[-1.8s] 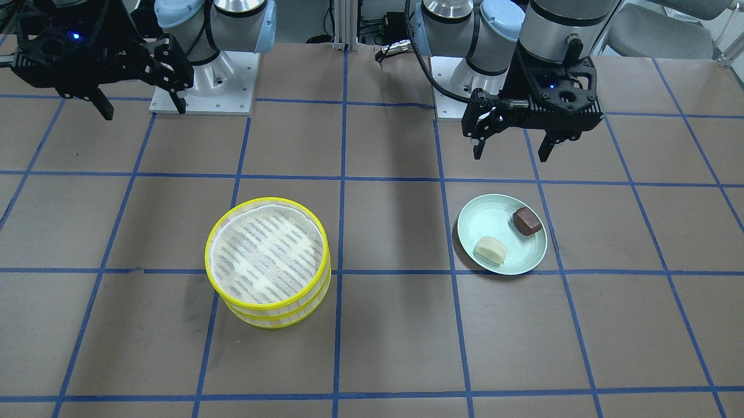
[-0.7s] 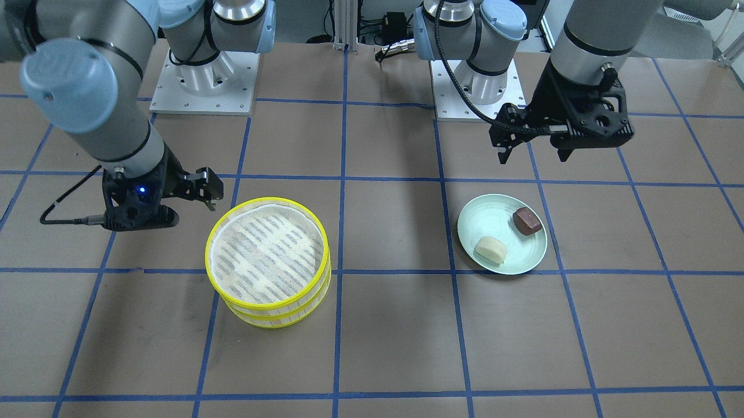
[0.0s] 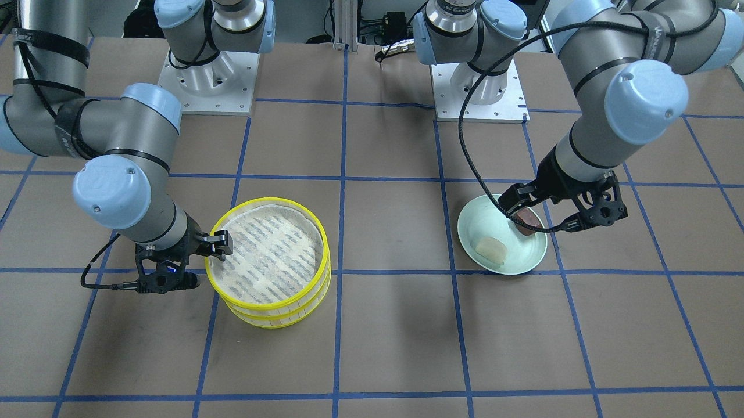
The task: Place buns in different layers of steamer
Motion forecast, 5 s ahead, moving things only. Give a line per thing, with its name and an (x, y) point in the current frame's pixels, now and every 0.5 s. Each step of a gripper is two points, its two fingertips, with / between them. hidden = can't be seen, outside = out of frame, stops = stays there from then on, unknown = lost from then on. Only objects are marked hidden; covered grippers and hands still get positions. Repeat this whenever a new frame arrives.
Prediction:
yellow-rimmed steamer layer: (267, 258) (270, 243) (270, 228) (178, 199) (132, 182) (116, 175) (107, 170) (111, 167) (115, 167) (160, 192) (205, 217)
white bun: (491, 250) (491, 250) (491, 250) (489, 247) (482, 247) (471, 248) (436, 251) (347, 255) (288, 260) (282, 272) (276, 284)
robot's left gripper: (549, 200)/(507, 213) (525, 220)/(489, 239) (514, 235)/(481, 253) (508, 245)/(484, 258) (502, 248)/(500, 249) (509, 251)/(507, 252) (448, 250)/(447, 251) (359, 253)/(358, 254) (302, 256)/(300, 257) (308, 240)/(285, 252) (382, 248)/(345, 267)
robot's right gripper: (223, 254)/(188, 257) (230, 253)/(224, 253) (215, 230)/(209, 231) (135, 197)/(129, 198) (49, 174)/(43, 175) (45, 169)/(38, 170) (47, 169)/(40, 170) (50, 167)/(44, 168) (52, 165)/(45, 166) (54, 163)/(47, 163) (100, 197)/(94, 197)

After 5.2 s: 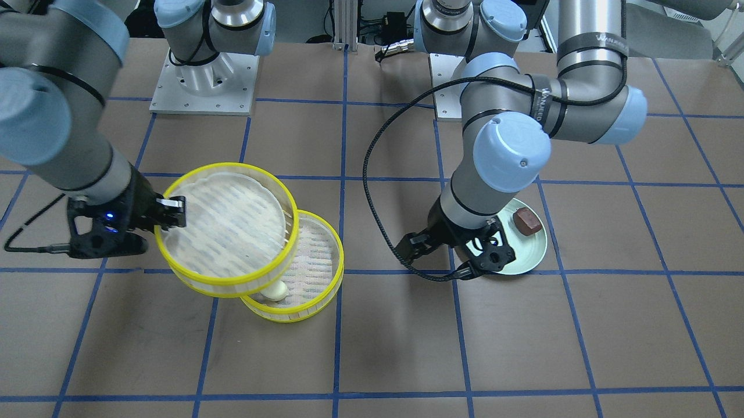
yellow-rimmed steamer layer: (227, 229) (258, 246) (280, 258) stops
brown bun: (527, 221) (527, 221) (526, 221) (526, 221) (525, 221) (519, 222) (491, 230) (463, 239) (404, 242) (327, 242) (309, 249)
robot's left gripper: (442, 245)/(402, 263) (531, 220)/(490, 234) (549, 203)/(512, 216) (549, 208)/(514, 220) (543, 216)/(511, 228) (531, 223)/(523, 226) (534, 231)/(529, 233) (494, 242)/(491, 244) (400, 244)/(396, 246) (321, 242)/(318, 244) (303, 241)/(290, 248)
robot's right gripper: (162, 226)/(156, 227) (216, 265)/(210, 266) (228, 260)/(222, 260) (229, 257)/(224, 257) (230, 254)/(224, 255) (234, 244)/(200, 249) (211, 147)/(150, 152) (206, 120)/(144, 126) stops

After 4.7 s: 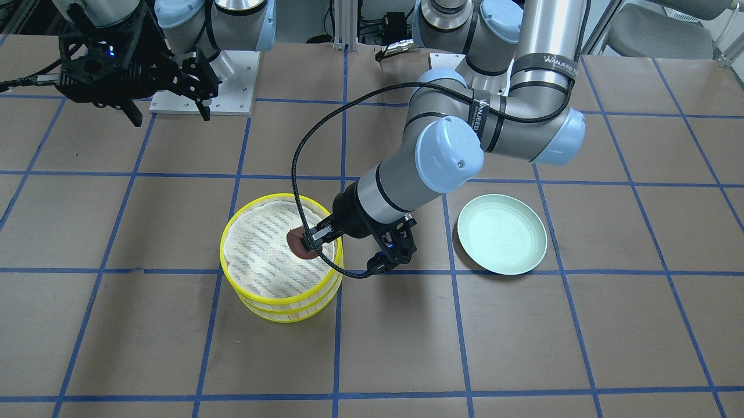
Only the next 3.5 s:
brown bun: (301, 243) (313, 252) (322, 259) stops
robot's left gripper: (309, 244)/(305, 246) (306, 237)/(284, 248) (317, 230)/(280, 248) (375, 242)/(336, 257) (462, 213)/(414, 220) (553, 158)/(499, 162) (573, 120)/(516, 122) (561, 134)/(504, 136)

